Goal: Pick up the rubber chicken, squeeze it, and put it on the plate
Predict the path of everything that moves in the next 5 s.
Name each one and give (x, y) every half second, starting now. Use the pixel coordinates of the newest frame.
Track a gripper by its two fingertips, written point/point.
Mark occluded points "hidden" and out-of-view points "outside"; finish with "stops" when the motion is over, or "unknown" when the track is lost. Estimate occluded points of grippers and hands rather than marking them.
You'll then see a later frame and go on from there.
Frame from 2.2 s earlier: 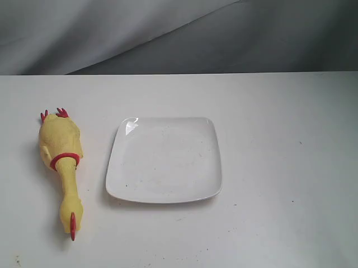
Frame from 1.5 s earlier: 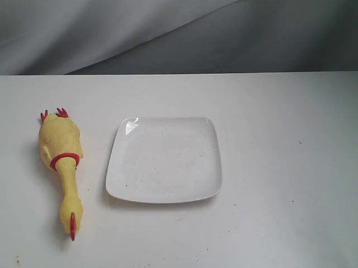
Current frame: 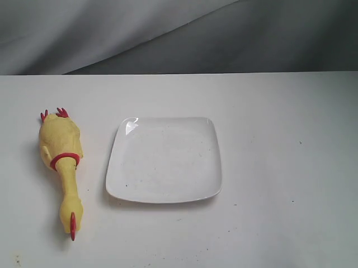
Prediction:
yellow rubber chicken: (63, 162) (63, 162) (63, 162) (63, 162) (59, 160) (99, 139) (151, 112) (149, 116) (145, 111) (161, 104) (157, 114)
robot's left gripper: outside outside outside outside outside outside outside outside outside outside outside/(32, 156)
robot's right gripper: outside (296, 108)/(296, 108) (135, 127)/(137, 124) (58, 157)/(82, 139) (57, 183)/(71, 172) (52, 93)/(56, 89) (161, 75)/(163, 70) (190, 128)/(192, 123) (169, 121)/(171, 116) (196, 107)/(198, 104) (190, 119)/(191, 116)

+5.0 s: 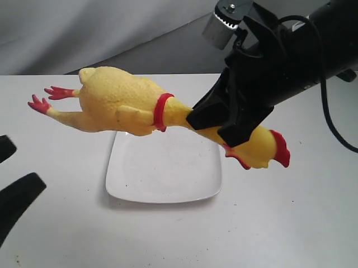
yellow rubber chicken: (157, 114) (160, 117) (163, 120) (167, 123) (172, 126) (176, 129) (177, 130) (176, 129) (173, 128) (174, 130) (174, 131)
robot's left gripper: outside/(32, 156) (41, 73)/(65, 120) (62, 62)/(77, 116) (79, 71)/(87, 118) (103, 81)/(107, 126) (100, 86)/(102, 124) (101, 94)/(103, 118) (102, 79)/(111, 136) (101, 78)/(113, 136) (102, 93)/(108, 120) (97, 76)/(113, 137)
robot's right gripper: (190, 119)/(191, 116) (185, 119)/(187, 116) (178, 118)/(180, 115) (178, 125)/(180, 122) (176, 132)/(177, 129) (174, 129)/(176, 126) (172, 132)/(174, 129) (171, 130)/(173, 127) stops

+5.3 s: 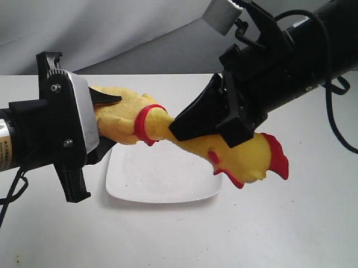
yellow rubber chicken: (175, 132) (175, 133) (173, 130) (173, 130) (174, 118) (183, 100) (182, 124) (180, 145) stops
robot's left gripper: (99, 90)/(108, 122) (99, 91)/(109, 121) (96, 78)/(115, 137) (100, 92)/(110, 122) (86, 64)/(123, 125) outside/(47, 37) outside/(8, 56) outside outside stops
robot's right gripper: (171, 129)/(173, 126) (171, 129)/(173, 126) (171, 129)/(173, 126) (171, 130)/(173, 127) (174, 103)/(176, 101) (204, 77)/(207, 75) (193, 144)/(195, 141) (194, 129)/(200, 123) outside outside outside

